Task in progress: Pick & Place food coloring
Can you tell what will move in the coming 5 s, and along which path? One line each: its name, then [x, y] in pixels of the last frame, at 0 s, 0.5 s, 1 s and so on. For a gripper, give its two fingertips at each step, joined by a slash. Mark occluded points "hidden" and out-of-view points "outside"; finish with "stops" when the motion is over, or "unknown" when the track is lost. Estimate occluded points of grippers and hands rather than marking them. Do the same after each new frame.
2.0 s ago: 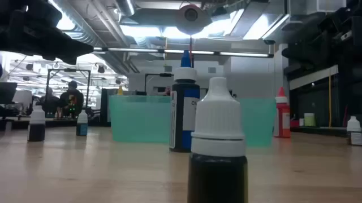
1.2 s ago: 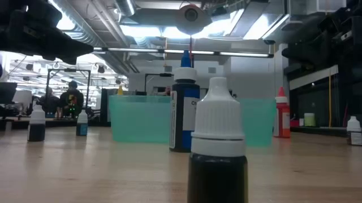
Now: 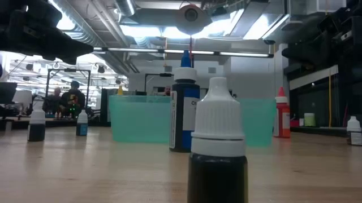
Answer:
robot's left gripper: [94, 50]/[94, 50] [94, 50]/[94, 50] [94, 50]/[94, 50] [94, 50]/[94, 50] [94, 48]/[94, 47] [96, 39]/[96, 39] [99, 43]/[99, 43] [101, 25]/[101, 24] outside [119, 17]/[119, 17] [119, 49]/[120, 44]

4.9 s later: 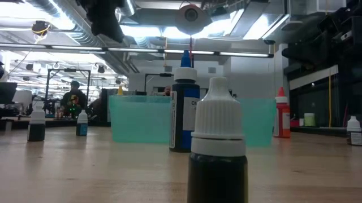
yellow food coloring bottle: [120, 109] [120, 109] [120, 109] [120, 109] [117, 109] [131, 49] [138, 47] [146, 55] [157, 87] [165, 106] hidden
robot's left gripper: [122, 43]/[123, 40] [114, 71]/[113, 66] [117, 101]/[115, 99] [121, 113]/[119, 112] [119, 111]/[118, 110] [133, 51]/[133, 47] [137, 43]/[134, 38] [150, 58]/[145, 53] [158, 87]/[156, 85] [166, 110]/[164, 109] [196, 85]/[194, 82]

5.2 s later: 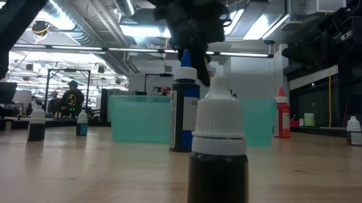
yellow food coloring bottle: [210, 82] [226, 94] hidden hidden hidden hidden hidden hidden hidden hidden hidden
robot's left gripper: [211, 86]/[209, 84] [228, 100]/[226, 99] [229, 111]/[228, 110] [229, 104]/[228, 103] [218, 55]/[216, 47] [159, 41]/[155, 30] [100, 77]/[97, 69] [79, 87]/[77, 81] [71, 98]/[69, 95] [82, 98]/[77, 95] [87, 114]/[75, 113]

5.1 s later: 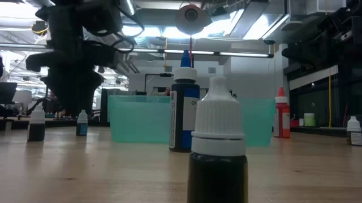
small blue-labeled dropper bottle: [82, 123] [82, 123] [82, 123] [82, 123] [104, 85] [122, 34] [149, 40] [157, 60] hidden hidden hidden
robot's left gripper: [88, 116]/[76, 116] [82, 127]/[71, 129] [86, 122]/[76, 123] [83, 123]/[79, 123] [111, 78]/[110, 76] [120, 35]/[119, 32] [149, 42]/[149, 40] [150, 87]/[149, 85] [148, 115]/[147, 114] [148, 117]/[147, 117] [148, 123]/[147, 123]

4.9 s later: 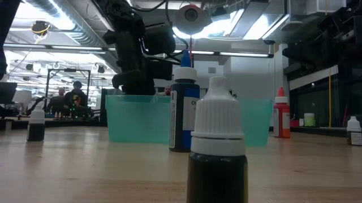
small dark dropper bottle: [37, 124] [37, 124] [37, 124] [37, 124] [37, 124] [37, 124] [37, 124] [37, 124] [37, 124] [44, 108] [62, 68]
robot's left gripper: [147, 124]/[146, 124] [154, 115]/[152, 115] [156, 89]/[154, 86] [103, 37]/[98, 27] [43, 26]/[41, 14] [26, 75]/[11, 63] [36, 108]/[7, 105] [54, 109]/[34, 105] [54, 124]/[36, 121] [48, 124]/[36, 122] [45, 115]/[41, 113]

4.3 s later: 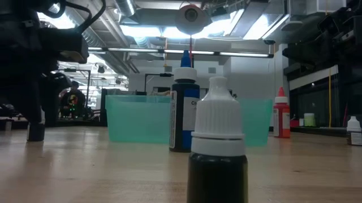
small dark dropper bottle: [37, 124] [55, 84] [72, 44] [105, 23] [143, 45] [151, 93] hidden hidden hidden hidden hidden
robot's left gripper: [53, 124]/[38, 121] [42, 124]/[36, 122] [70, 54]/[67, 50] [109, 23]/[109, 18] [149, 43]/[148, 40] [149, 91]/[148, 90] [147, 113]/[146, 113] [149, 120]/[147, 119] [148, 110]/[146, 110] [141, 14]/[133, 3] outside

